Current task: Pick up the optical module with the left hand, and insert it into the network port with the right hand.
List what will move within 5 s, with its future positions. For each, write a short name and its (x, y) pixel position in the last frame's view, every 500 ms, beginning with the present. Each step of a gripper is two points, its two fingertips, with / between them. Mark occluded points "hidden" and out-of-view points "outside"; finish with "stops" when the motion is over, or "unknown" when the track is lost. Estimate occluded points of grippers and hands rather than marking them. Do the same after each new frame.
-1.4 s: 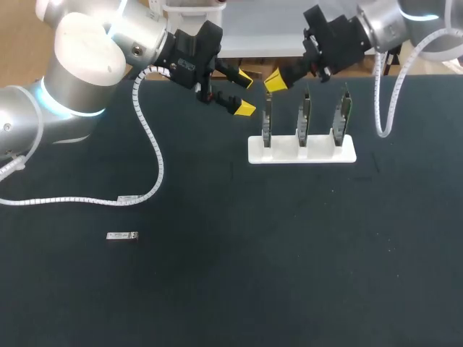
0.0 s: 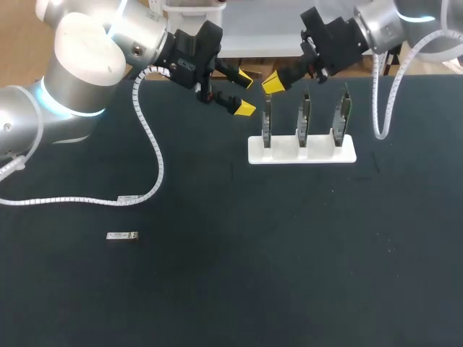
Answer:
robot's left gripper: (250, 84)/(252, 110) (250, 84)/(252, 110) (250, 84)/(252, 110) (250, 84)/(252, 110) (250, 84)/(252, 110) (250, 84)/(252, 110) (250, 84)/(252, 110) (250, 84)/(252, 110) (207, 56)/(205, 89) (145, 83)/(141, 114) (132, 97)/(129, 130)
robot's right gripper: (265, 88)/(265, 88) (264, 69)/(264, 69) (295, 60)/(295, 60) (322, 69)/(321, 68) (325, 78)/(325, 78) (325, 79)/(324, 79) (326, 86)/(322, 76) (329, 94)/(319, 69) stops

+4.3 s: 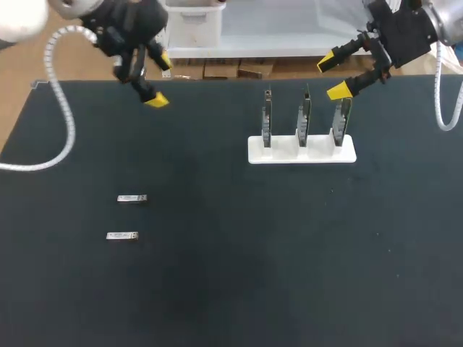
robot's left gripper: (167, 70)/(162, 102) (134, 94)/(130, 126) (132, 98)/(128, 131) (110, 142)/(107, 176) (109, 166)/(105, 200) (114, 172)/(112, 204) (118, 178)/(116, 211) (120, 182)/(117, 215) (126, 183)/(121, 217) (124, 187)/(120, 221) (122, 189)/(120, 222)

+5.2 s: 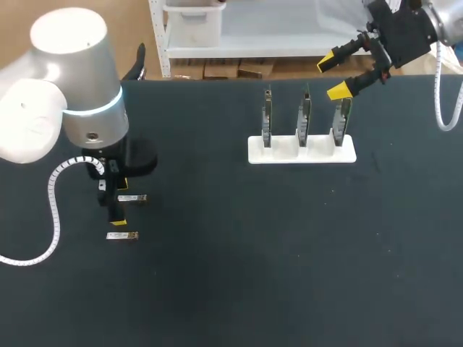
silver optical module: (132, 198) (132, 198) (133, 199) (141, 169) (150, 127) (146, 113) (163, 93) (203, 60) (214, 52) (240, 51) (272, 50)
robot's left gripper: (122, 189)/(120, 222) (120, 194)/(119, 218) (119, 202)/(119, 207) (125, 186)/(126, 190) (142, 134)/(142, 137) (137, 130)/(136, 133) (164, 101)/(164, 105) (208, 66)/(207, 71) (210, 65)/(210, 69) (246, 52)/(246, 56) (278, 59)/(279, 63)

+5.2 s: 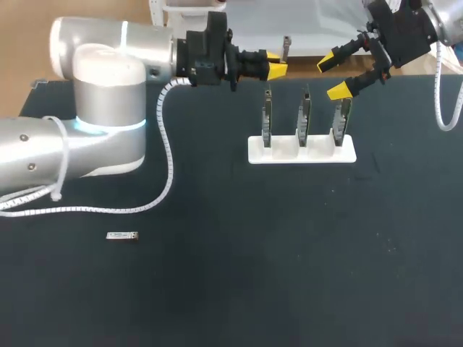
silver optical module: (285, 50) (294, 50) (303, 50) (308, 54) (308, 60) (308, 64) (311, 66) stops
robot's left gripper: (284, 63)/(285, 67) (294, 61)/(294, 65) (304, 65)/(304, 68) (308, 67)/(308, 71) (305, 75)/(306, 79) (308, 79)/(309, 82) (310, 80)/(310, 84) stops

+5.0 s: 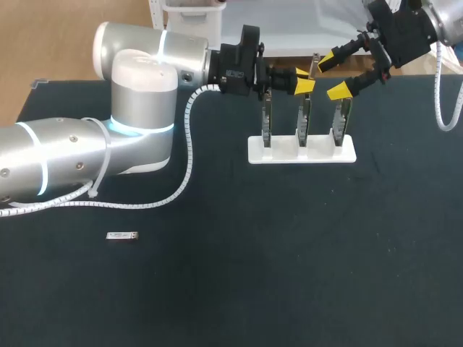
robot's left gripper: (312, 81)/(313, 84) (312, 81)/(313, 84) (312, 81)/(313, 84) (312, 81)/(313, 84) (312, 81)/(313, 84) (312, 81)/(313, 84) (312, 81)/(313, 84) (312, 81)/(313, 84) (312, 80)/(313, 86) (310, 71)/(314, 95) (300, 69)/(305, 94)
robot's right gripper: (329, 94)/(319, 69) (329, 94)/(320, 69) (329, 78)/(323, 51) (319, 74)/(312, 46) (311, 75)/(305, 46) (317, 74)/(311, 46) (317, 76)/(311, 48) (313, 67)/(311, 57) (311, 65)/(310, 60) stops

